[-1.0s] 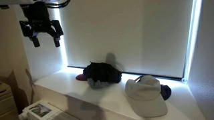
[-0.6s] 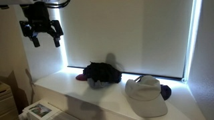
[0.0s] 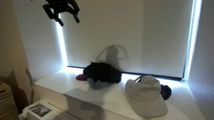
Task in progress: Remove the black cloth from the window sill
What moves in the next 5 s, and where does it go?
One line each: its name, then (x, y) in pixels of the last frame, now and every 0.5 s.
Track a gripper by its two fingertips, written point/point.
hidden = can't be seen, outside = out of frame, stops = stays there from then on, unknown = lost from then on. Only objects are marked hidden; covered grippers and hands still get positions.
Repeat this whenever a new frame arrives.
robot gripper: (63, 26)/(78, 23) (76, 41)/(90, 41) (73, 46)/(87, 47) (70, 56)/(81, 58) (74, 58)/(84, 60) (93, 64)/(100, 65) (96, 70)/(103, 72) (99, 71)/(106, 73) (100, 70)/(106, 72) (97, 68)/(104, 70) (97, 69)/(103, 71)

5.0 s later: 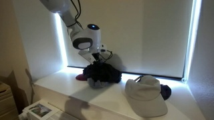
black cloth: (102, 73) (102, 73) (103, 74) (103, 74) (103, 74) (104, 72) (111, 63) (118, 53) (141, 64) (187, 102) hidden
robot gripper: (97, 69)/(103, 71) (97, 72)/(104, 74) (97, 75)/(104, 77) (97, 75)/(103, 77) (100, 74)/(102, 75) (102, 69)/(104, 69) (110, 43)/(111, 43) (117, 17)/(119, 18) (122, 2)/(124, 2) outside outside

